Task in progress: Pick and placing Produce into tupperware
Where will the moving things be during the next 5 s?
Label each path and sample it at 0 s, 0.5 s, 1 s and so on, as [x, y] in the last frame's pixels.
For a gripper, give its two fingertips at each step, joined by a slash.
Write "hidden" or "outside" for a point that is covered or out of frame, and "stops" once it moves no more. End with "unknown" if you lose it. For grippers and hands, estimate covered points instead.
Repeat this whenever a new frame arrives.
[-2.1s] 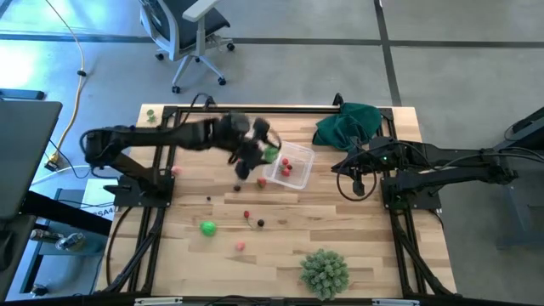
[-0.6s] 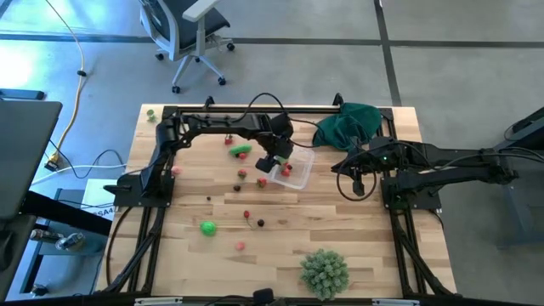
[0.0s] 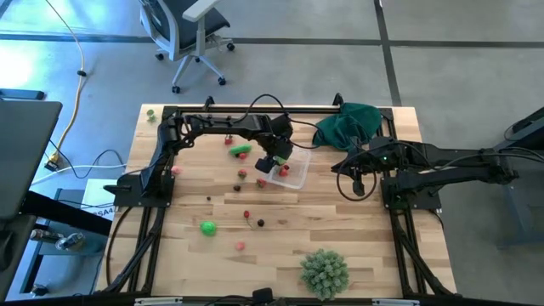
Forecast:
robot's left gripper: [286, 155]/[279, 165] [287, 155]/[279, 168] [287, 154]/[279, 168] [268, 162]/[259, 174] [242, 177]/[235, 188] [228, 189]/[219, 201] [212, 203]/[202, 214] [215, 213]/[203, 224] [215, 224]/[202, 233] stops

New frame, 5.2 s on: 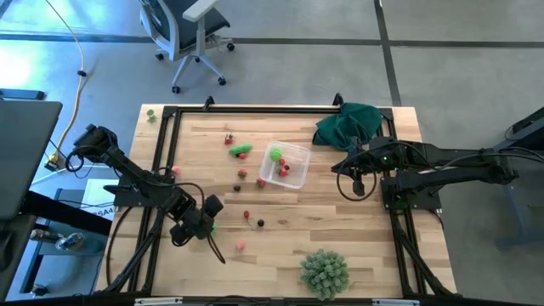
green lime: [207, 228] hidden hidden hidden hidden hidden hidden hidden [231, 218] [247, 197] [267, 172]
robot's left gripper: [213, 222]/[202, 231] [214, 225]/[204, 235] [214, 225]/[205, 237] [215, 223]/[206, 235] [217, 222]/[206, 238] [215, 222]/[208, 238] [214, 224]/[209, 236] [217, 225]/[210, 236] [233, 216]/[227, 228] [269, 179]/[264, 192] [285, 145]/[280, 157]

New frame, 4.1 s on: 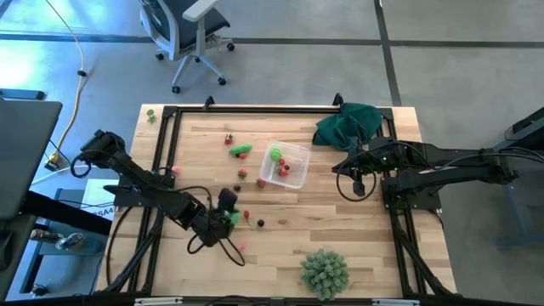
green lime: [231, 218] [251, 192] [271, 167] [278, 164] [278, 173] stops
robot's left gripper: [240, 212]/[234, 223] [274, 170]/[269, 184] [286, 147]/[281, 159] [285, 160]/[280, 170] [285, 168]/[280, 179] [285, 167]/[279, 178] [283, 168]/[277, 179] stops

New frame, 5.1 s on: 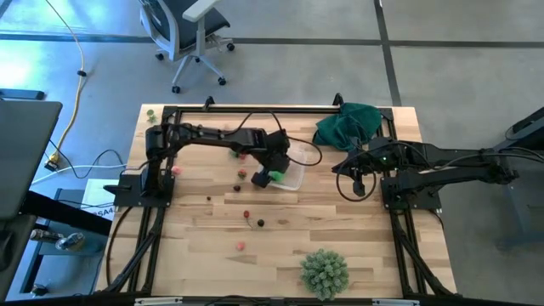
robot's left gripper: [285, 165]/[276, 180] [265, 166]/[257, 180] [246, 155]/[239, 169] [245, 133]/[241, 146] [233, 128]/[229, 140] [233, 126]/[230, 138] [230, 131]/[227, 143] [231, 132]/[228, 144] [230, 134]/[228, 147] [230, 134]/[230, 146] [224, 135]/[230, 146]

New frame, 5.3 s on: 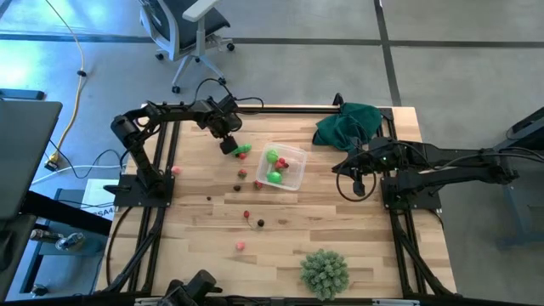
robot's left gripper: [225, 134]/[231, 145] [228, 135]/[233, 145] [228, 137]/[232, 144] [228, 137]/[231, 143] [232, 134]/[234, 140] [252, 129]/[252, 135] [281, 149]/[278, 156] [279, 157]/[277, 165] [274, 162]/[271, 169] [275, 163]/[271, 170] [269, 159]/[264, 170]

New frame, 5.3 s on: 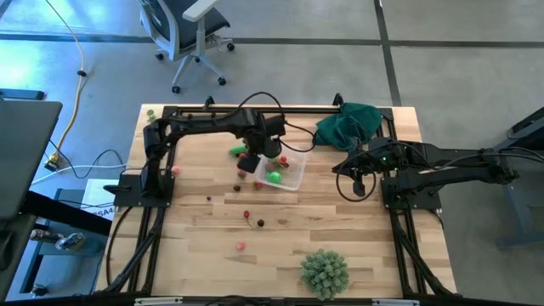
green pea pod: [241, 150] [241, 150] [241, 150] [241, 150] [241, 147] [242, 143] [241, 141] [241, 141] [241, 140] [241, 140] [244, 134]
robot's left gripper: [262, 150]/[257, 160] [244, 129]/[243, 137] [243, 140]/[242, 148] [242, 144]/[241, 151] [241, 142]/[241, 149] [242, 138]/[242, 146] [240, 135]/[239, 143] [243, 135]/[239, 143] [243, 136]/[240, 142] stops

